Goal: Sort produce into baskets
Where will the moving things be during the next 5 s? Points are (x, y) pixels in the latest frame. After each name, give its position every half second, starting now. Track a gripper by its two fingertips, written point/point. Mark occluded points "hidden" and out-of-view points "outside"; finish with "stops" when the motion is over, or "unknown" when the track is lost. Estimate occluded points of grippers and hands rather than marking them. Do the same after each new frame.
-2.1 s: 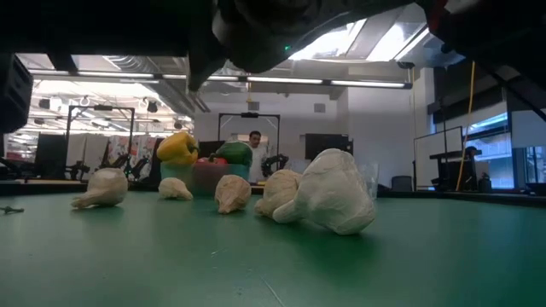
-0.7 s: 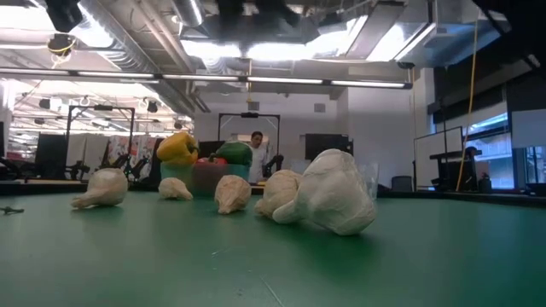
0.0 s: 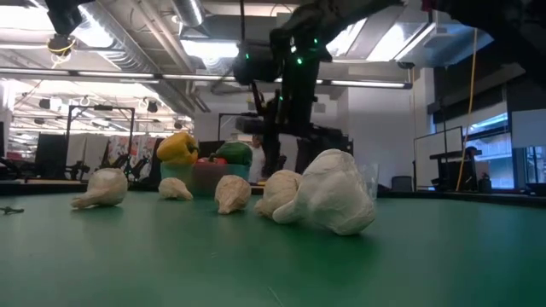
robot's left gripper: outside (110, 6)/outside (110, 6)/outside (110, 6)/outside (110, 6)/outside (110, 6)/outside (110, 7)/outside (108, 14)/outside stops
robot's right gripper: (270, 176)/(294, 177) (276, 191)/(300, 190) (278, 205)/(299, 204) (270, 195)/(276, 195) (172, 108)/(179, 113) outside outside outside outside outside outside

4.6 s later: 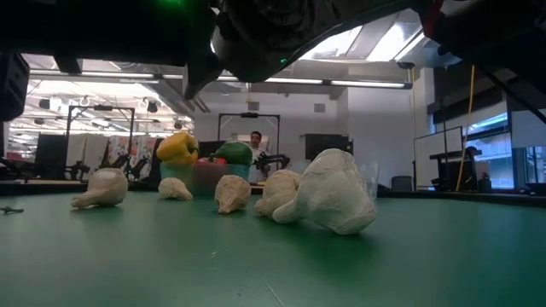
robot's right gripper: outside outside outside (136, 39)/(167, 58) (269, 140)/(288, 137) (285, 188)/(300, 185) (283, 193)/(298, 190) (301, 208)/(310, 207) (277, 181)/(278, 181) (125, 26)/(130, 32) outside

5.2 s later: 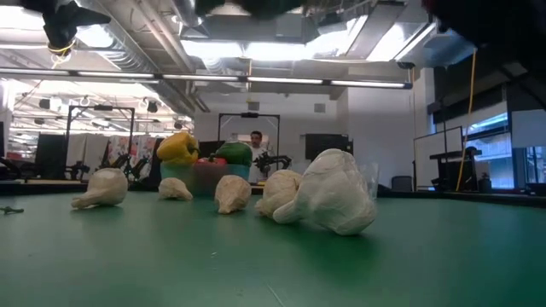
large white garlic bulb: (329, 194) (329, 194) (329, 194) (329, 194) (329, 194) (329, 194) (329, 194) (329, 194) (329, 194) (328, 193) (322, 164)
robot's left gripper: (110, 20)/outside (110, 21)/outside (110, 21)/outside (110, 21)/outside (110, 21)/outside (110, 21)/outside (108, 28)/(103, 4) (105, 37)/(101, 14) stops
robot's right gripper: outside outside outside outside outside outside (322, 14)/(330, 33) (300, 45)/(315, 87) (332, 161)/(345, 180) (324, 232)/(339, 225) (328, 196)/(337, 201)

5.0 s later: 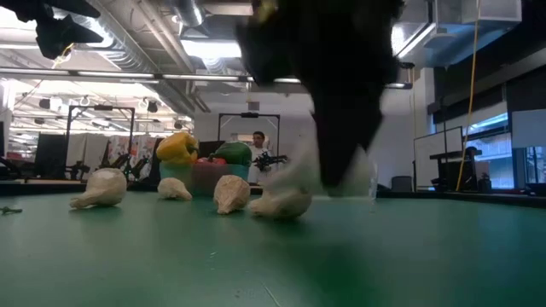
large white garlic bulb: (322, 164) (322, 136) (322, 108) (328, 114) (338, 143) (349, 172) (351, 180) (351, 183) stops
robot's left gripper: (103, 40)/(100, 19) (102, 43)/(98, 22) (102, 44)/(99, 22) (100, 57)/(101, 39) (99, 60)/(101, 42) (100, 60)/(103, 42) (100, 60)/(103, 42) (100, 60)/(103, 42) (100, 60)/(103, 42) (100, 60)/(103, 42) (94, 70)/(99, 53)
robot's right gripper: (328, 196)/(337, 201) (318, 76)/(319, 93) (294, 89)/(303, 93) (324, 111)/(338, 112) (336, 162)/(352, 161) (343, 170)/(361, 170) (337, 159)/(358, 161) (308, 90)/(325, 102) (269, 26)/(272, 53) (278, 151)/(282, 161) (265, 176)/(270, 187)

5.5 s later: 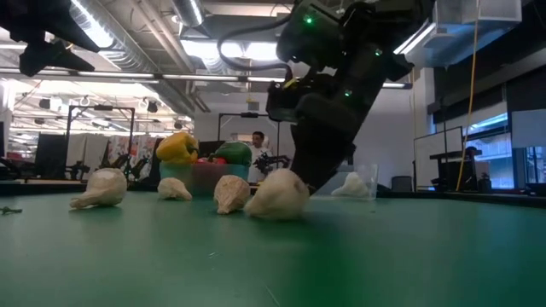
small white garlic bulb: hidden hidden hidden (296, 123) (324, 141) (331, 174) (337, 184) (340, 188) stops
tapered cream garlic bulb: (174, 189) (174, 189) (174, 189) (174, 189) (174, 189) (174, 189) (174, 189) (174, 189) (174, 189) (175, 167) (176, 129)
robot's right gripper: (283, 205)/(290, 209) (272, 211)/(280, 211) (271, 193)/(274, 194) (280, 112)/(284, 116) (322, 141)/(329, 143) (320, 143)/(338, 148) (233, 76)/(246, 94) (157, 115)/(180, 123) (161, 181)/(183, 184) (167, 195)/(182, 197) (151, 152)/(159, 157)

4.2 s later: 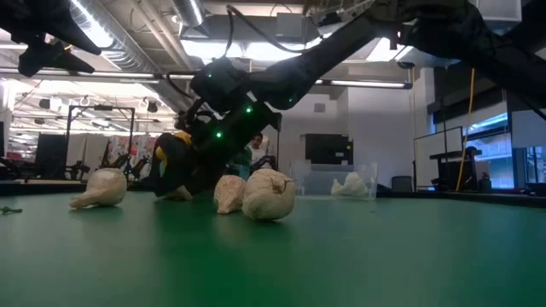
tapered cream garlic bulb: (174, 189) (175, 151) (177, 113) (277, 109) (330, 154) (337, 160) (343, 173) (347, 183) stops
robot's left gripper: (94, 71)/(100, 55) (94, 71)/(100, 55) (94, 71)/(100, 55) (94, 71)/(100, 55) (94, 71)/(100, 55) (93, 73)/(99, 57) (93, 73)/(99, 57) (92, 75)/(98, 60) (91, 76)/(97, 60) (90, 76)/(96, 61) (86, 81)/(92, 66)
robot's right gripper: (159, 194)/(182, 198) (168, 194)/(176, 196) (163, 117)/(171, 122) (264, 112)/(269, 116) (324, 157)/(329, 159) (333, 160)/(339, 161) (333, 151)/(345, 152) (295, 87)/(305, 104) (235, 94)/(241, 107) (208, 141)/(214, 156) (212, 167)/(211, 174)

